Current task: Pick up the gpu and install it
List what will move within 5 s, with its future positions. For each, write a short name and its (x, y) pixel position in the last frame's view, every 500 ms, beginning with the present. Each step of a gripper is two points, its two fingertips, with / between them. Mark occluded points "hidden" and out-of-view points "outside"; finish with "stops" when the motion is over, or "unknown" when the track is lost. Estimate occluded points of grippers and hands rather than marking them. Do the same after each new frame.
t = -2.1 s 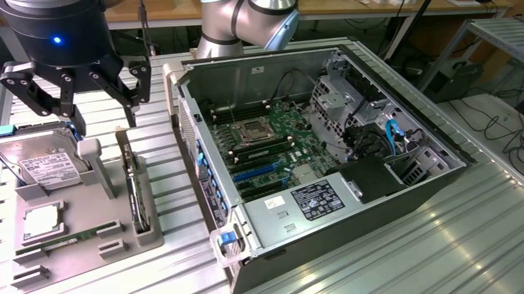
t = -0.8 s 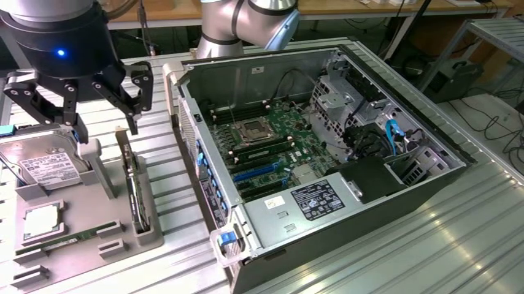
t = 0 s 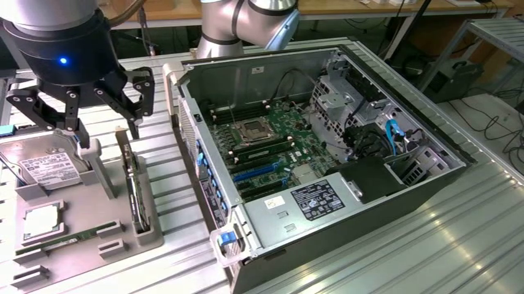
gripper: (134, 135)/(89, 143) (135, 138)/(90, 146) (135, 140)/(91, 148) (136, 142)/(92, 150) (136, 145)/(92, 152) (138, 149)/(93, 157) (139, 153)/(95, 161) (139, 155)/(95, 164) (140, 157)/(96, 166) (140, 160)/(97, 169) (141, 162)/(98, 171)

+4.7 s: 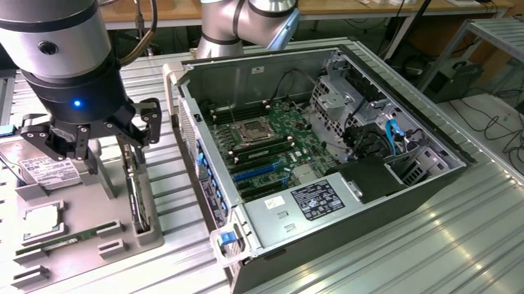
gripper: (141, 161)/(98, 170) (141, 163)/(98, 172) (142, 165)/(99, 174) (142, 168)/(100, 177) (143, 170)/(101, 179) (144, 172)/(102, 181) (144, 174)/(102, 183) (145, 176)/(103, 186) (145, 178)/(104, 188) (146, 181)/(105, 190) (147, 185)/(106, 194)

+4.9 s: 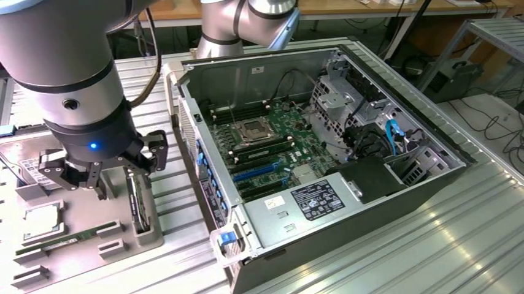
graphics card: (134, 183) (134, 183) (134, 183) (134, 183) (134, 183) (131, 181) (129, 178) stops
gripper: (147, 184)/(106, 194) (147, 188)/(108, 197) (148, 190)/(113, 200) (147, 195)/(123, 202) (142, 198)/(131, 201) (141, 196)/(130, 199) (139, 190)/(127, 193) (139, 189)/(127, 192) (138, 188)/(127, 191) stops

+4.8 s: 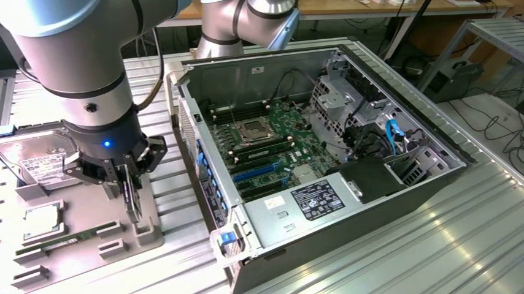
graphics card: (127, 176) (126, 174) (124, 171) (123, 169) (122, 167) (121, 165) (120, 163) (119, 161) (118, 159) (117, 157) (116, 154)
gripper: (137, 185)/(125, 188) (137, 184)/(125, 187) (136, 181)/(124, 184) (135, 178)/(122, 181) (134, 175)/(121, 178) (133, 173)/(120, 176) (132, 171)/(119, 174) (131, 168)/(118, 171) (130, 165)/(117, 168) (129, 163)/(116, 166) (128, 161)/(115, 164)

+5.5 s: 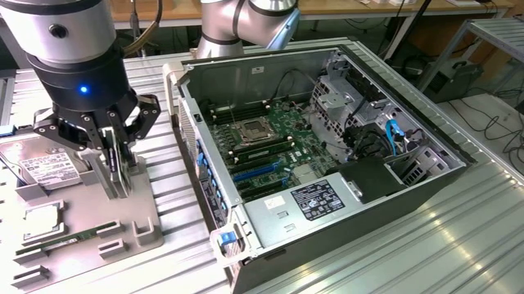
graphics card: (114, 150) (113, 148) (112, 145) (111, 141) (110, 140) (109, 137) (108, 133) (106, 129) (105, 125) (103, 121) (102, 116)
gripper: (127, 157)/(113, 160) (126, 154)/(112, 157) (125, 152)/(111, 155) (124, 148)/(110, 151) (123, 146)/(109, 149) (122, 144)/(108, 147) (121, 140)/(106, 143) (120, 137)/(105, 140) (119, 133)/(103, 136) (117, 129)/(101, 131) (115, 124)/(99, 127)

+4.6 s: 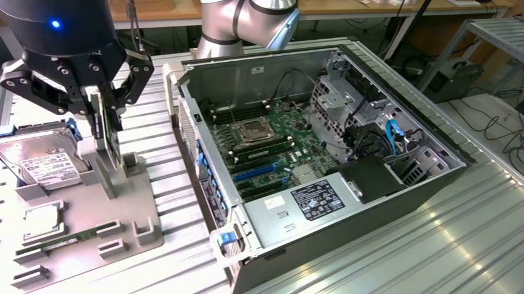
graphics card: (103, 120) (101, 115) (99, 110) (97, 106) (96, 101) (94, 96) (92, 92) (90, 87) (88, 82) (86, 78) (84, 73)
gripper: (117, 127)/(101, 130) (115, 123)/(99, 126) (113, 116)/(96, 119) (111, 111)/(94, 113) (109, 106)/(92, 108) (107, 101)/(90, 104) (106, 97)/(88, 99) (104, 92)/(86, 95) (103, 87)/(84, 90) (101, 82)/(82, 85) (99, 77)/(80, 80)

